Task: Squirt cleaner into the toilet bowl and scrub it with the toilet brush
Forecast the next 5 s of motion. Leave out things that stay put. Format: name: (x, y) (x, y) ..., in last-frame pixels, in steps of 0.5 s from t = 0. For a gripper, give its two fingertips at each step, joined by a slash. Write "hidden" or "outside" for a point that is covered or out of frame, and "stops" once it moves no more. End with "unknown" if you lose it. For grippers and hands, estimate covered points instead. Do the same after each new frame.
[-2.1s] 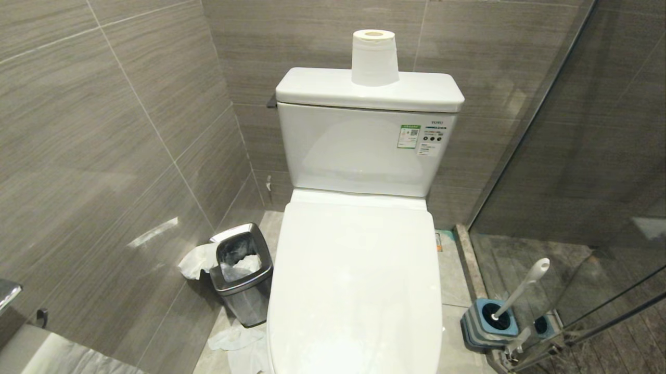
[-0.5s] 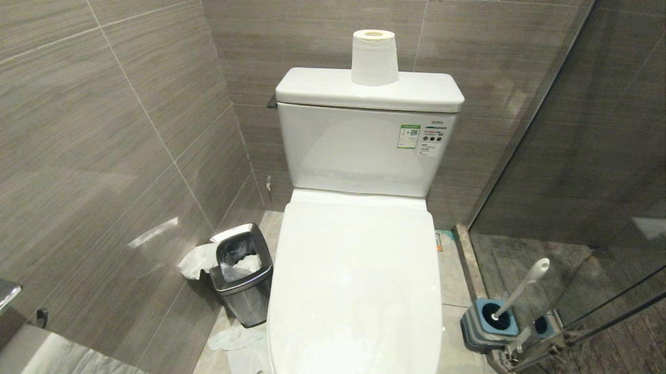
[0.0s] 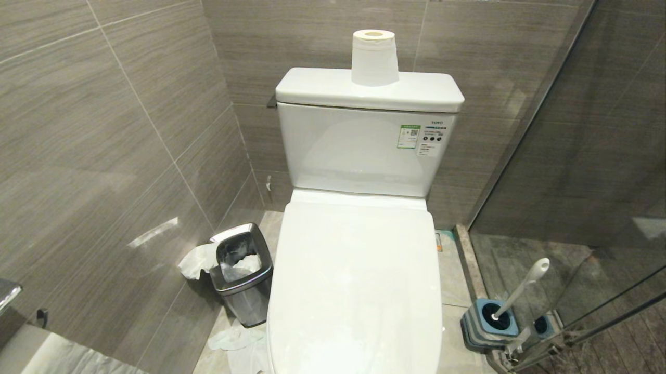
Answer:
robot's left gripper: outside outside (25, 254)/(27, 255) (109, 223)/(111, 224) (173, 232)/(174, 232) (214, 229)/(215, 229) (238, 220)/(239, 219) (241, 244)/(249, 238) (227, 258)/(236, 251) (226, 279)/(232, 278) (240, 294)/(254, 294)

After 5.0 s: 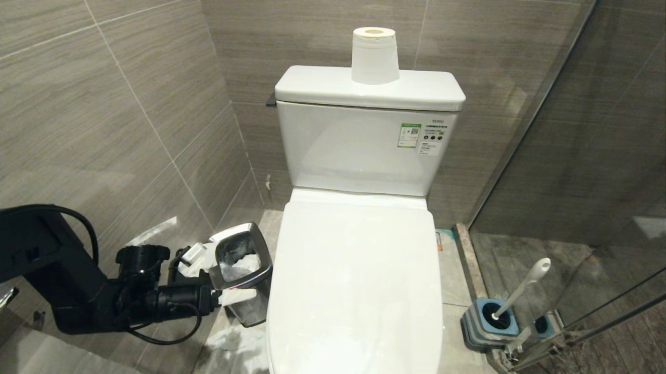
robot's left gripper: (240, 294)/(254, 294) (248, 309)/(262, 311) (250, 315)/(269, 319) (256, 323)/(275, 328) (260, 329)/(279, 336) (265, 333)/(285, 341) (265, 333)/(287, 343) (271, 336)/(293, 348) (279, 340)/(301, 355) (288, 339)/(303, 354) (291, 331)/(299, 342)

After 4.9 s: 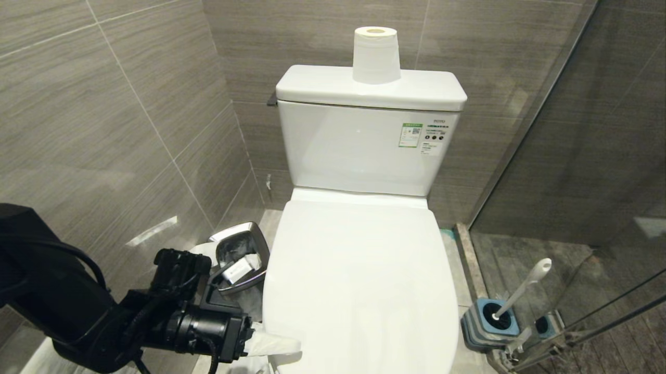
white toilet lid: (360, 291) (361, 288) (363, 285) (364, 280) (367, 245) (368, 217) (369, 189) (369, 160) (369, 138) (369, 123) (370, 116)
white toilet seat: hidden hidden hidden (364, 291) (367, 258) (368, 229) (369, 199) (370, 167) (369, 143) (369, 127) (370, 119)
robot's left gripper: (291, 332)/(299, 343) (291, 324)/(298, 337) (290, 315)/(293, 327) (296, 305)/(297, 321) (302, 267)/(296, 269) (304, 227)/(293, 219) (307, 195)/(298, 182) (306, 154)/(306, 133) (298, 122)/(309, 93) (302, 116)/(320, 97) (303, 91)/(326, 67)

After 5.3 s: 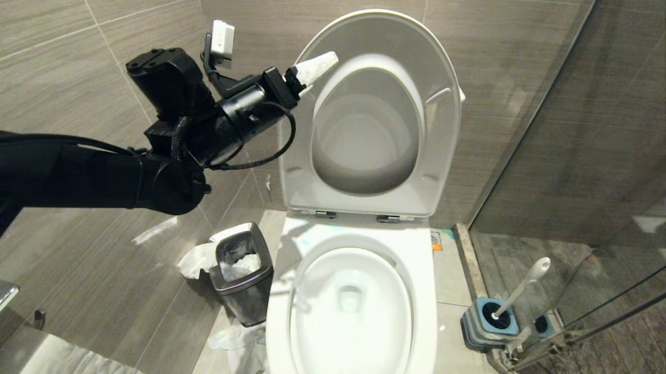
robot's left gripper: (308, 80)/(335, 56) (317, 95)/(349, 79) (316, 98)/(350, 83) (311, 103)/(347, 91) (306, 100)/(342, 86) (294, 66)/(332, 36) (268, 52)/outside (195, 60)/(252, 36) (119, 29)/(184, 14) (68, 8)/outside (39, 10)/outside

